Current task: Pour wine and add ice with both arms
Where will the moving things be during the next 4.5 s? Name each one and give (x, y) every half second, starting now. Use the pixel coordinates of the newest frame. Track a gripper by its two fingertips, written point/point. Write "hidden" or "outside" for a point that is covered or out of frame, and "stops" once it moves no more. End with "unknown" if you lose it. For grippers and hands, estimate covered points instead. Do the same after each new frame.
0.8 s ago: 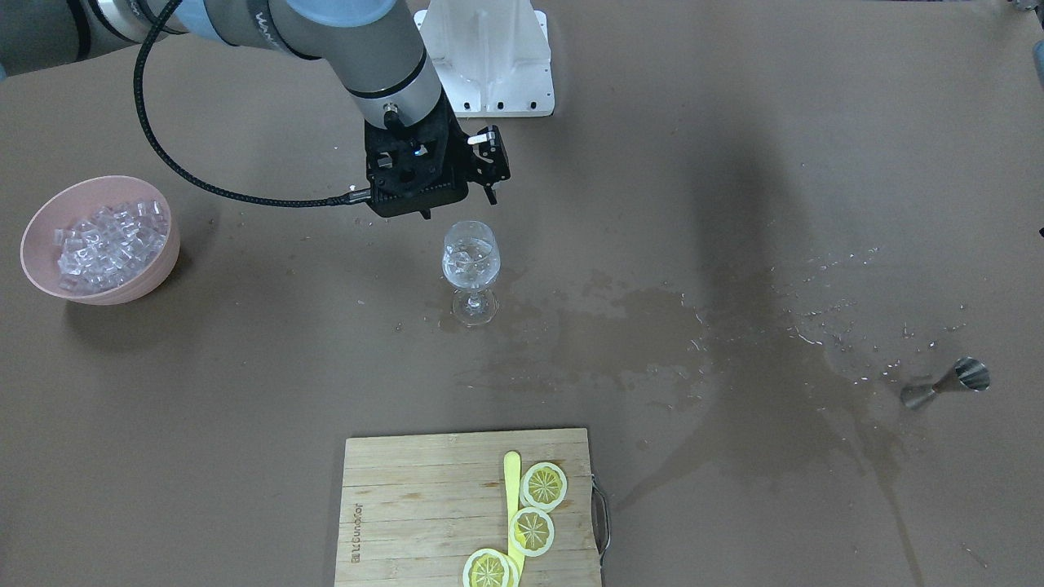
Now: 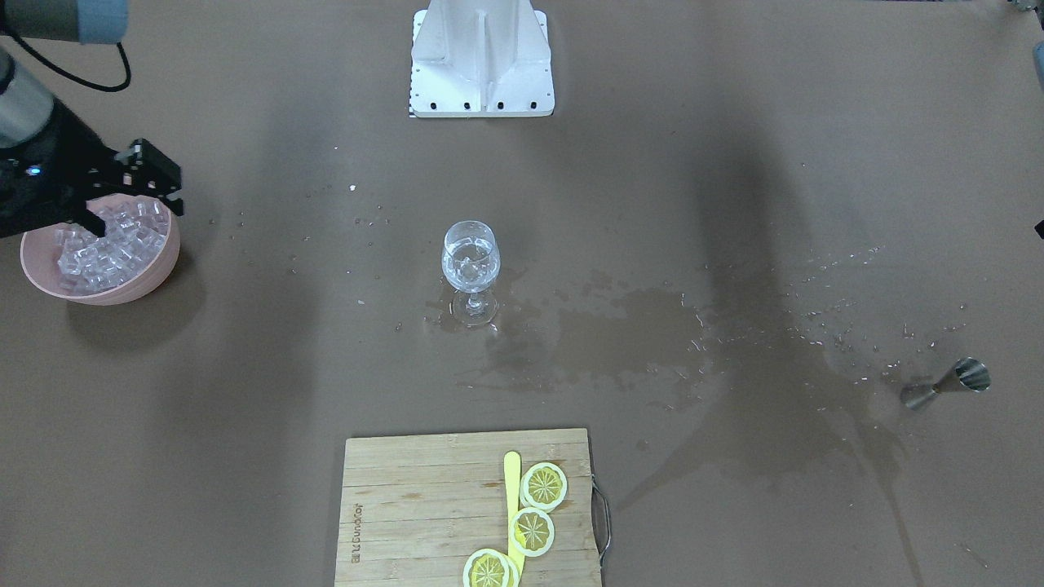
robot's left gripper: outside/(1041, 234) outside/(1041, 235) outside/(1038, 219) outside/(1037, 216) outside/(1032, 209) outside outside stops
robot's right gripper: (198, 211)/(126, 230) outside outside outside stops

